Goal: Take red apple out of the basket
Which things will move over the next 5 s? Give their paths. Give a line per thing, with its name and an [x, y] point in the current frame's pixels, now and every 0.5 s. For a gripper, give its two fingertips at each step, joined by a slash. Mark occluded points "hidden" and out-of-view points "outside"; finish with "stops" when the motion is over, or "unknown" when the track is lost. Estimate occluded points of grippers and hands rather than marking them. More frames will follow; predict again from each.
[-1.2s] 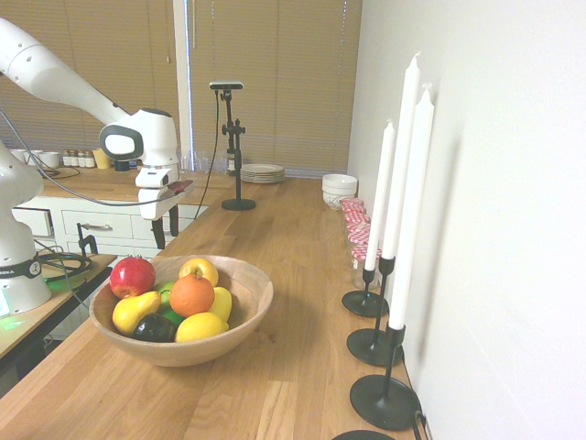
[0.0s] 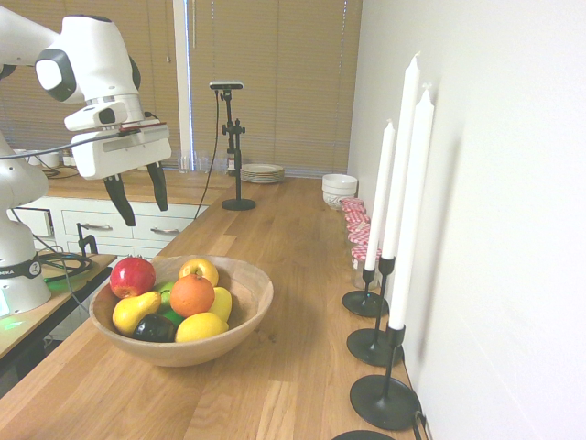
red apple: [133, 279] [133, 279] [133, 279] [133, 278] [135, 276] [155, 246] [198, 203] [223, 217] [233, 240] [240, 247] [244, 247]
robot gripper: [132, 225]/[164, 210] [114, 255]/[153, 235] [112, 281]/[153, 257] [120, 292]/[160, 269] [125, 290]/[161, 269] [151, 259]/[179, 241] [199, 212]/[214, 199] [227, 225]/[235, 213] [236, 249]/[244, 236] [243, 256]/[251, 243] [247, 255]/[255, 242]

